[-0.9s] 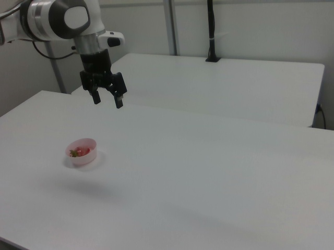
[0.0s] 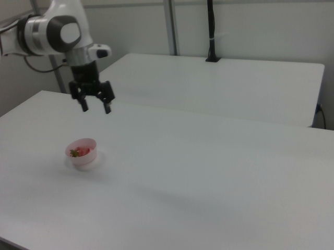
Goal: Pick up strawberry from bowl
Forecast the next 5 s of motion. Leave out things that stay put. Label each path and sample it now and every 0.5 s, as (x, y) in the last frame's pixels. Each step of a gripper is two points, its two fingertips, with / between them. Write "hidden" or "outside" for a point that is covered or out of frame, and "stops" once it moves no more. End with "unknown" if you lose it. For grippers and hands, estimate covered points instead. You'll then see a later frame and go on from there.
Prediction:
red strawberry: (80, 153) (80, 153) (80, 153) hidden hidden hidden hidden (83, 156) (84, 156) (84, 154) (81, 138)
gripper: (108, 113)/(87, 111) (86, 130)/(66, 129) (88, 143)/(71, 142) (88, 149)/(73, 148) (89, 151)/(74, 149) (91, 148)/(76, 147) (94, 144)/(82, 142) (90, 148)/(77, 146) (92, 155)/(79, 152) (92, 158)/(82, 156) (91, 158)/(82, 156)

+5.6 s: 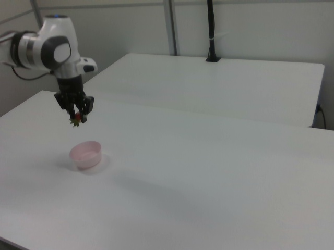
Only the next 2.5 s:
red strawberry: (77, 119) (108, 135) (139, 152) (160, 164) (165, 169) (170, 174)
gripper: (85, 122)/(75, 120) (123, 117)/(112, 115) (160, 148)/(149, 146) (168, 170)/(156, 169) (166, 144)/(143, 141) (127, 107)/(104, 105)

